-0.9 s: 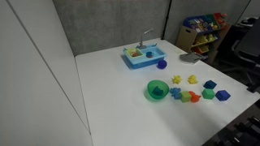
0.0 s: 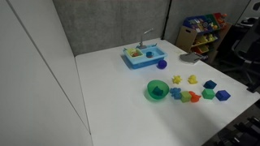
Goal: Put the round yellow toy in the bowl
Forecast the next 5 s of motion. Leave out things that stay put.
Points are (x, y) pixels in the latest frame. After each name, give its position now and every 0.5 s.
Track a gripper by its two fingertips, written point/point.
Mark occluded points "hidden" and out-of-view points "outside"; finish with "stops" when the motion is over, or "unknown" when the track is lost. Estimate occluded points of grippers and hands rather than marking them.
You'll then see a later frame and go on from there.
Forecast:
gripper: (258, 59)/(247, 68) (233, 51)/(223, 59) (210, 43)/(200, 49) (192, 45)/(182, 49) (183, 51)/(175, 54) (185, 59)/(177, 62) (185, 60)/(177, 63) (185, 65)/(178, 69) (183, 70)/(176, 74) (181, 75)/(175, 79) (183, 78)/(177, 82)

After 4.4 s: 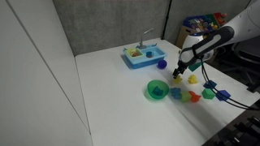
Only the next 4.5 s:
yellow spiky round toy: (177, 79) (176, 77) (175, 75) (174, 72) (171, 74) (168, 80) (162, 90) (157, 92) stops
gripper: (181, 74)/(175, 79) (182, 77)/(176, 82) (181, 78)/(178, 81) (177, 73)/(176, 75) (175, 72)/(174, 74) (174, 78)/(172, 80) (176, 75)/(171, 82) (186, 65)/(178, 71) (203, 57)/(193, 61) (220, 50)/(207, 53)

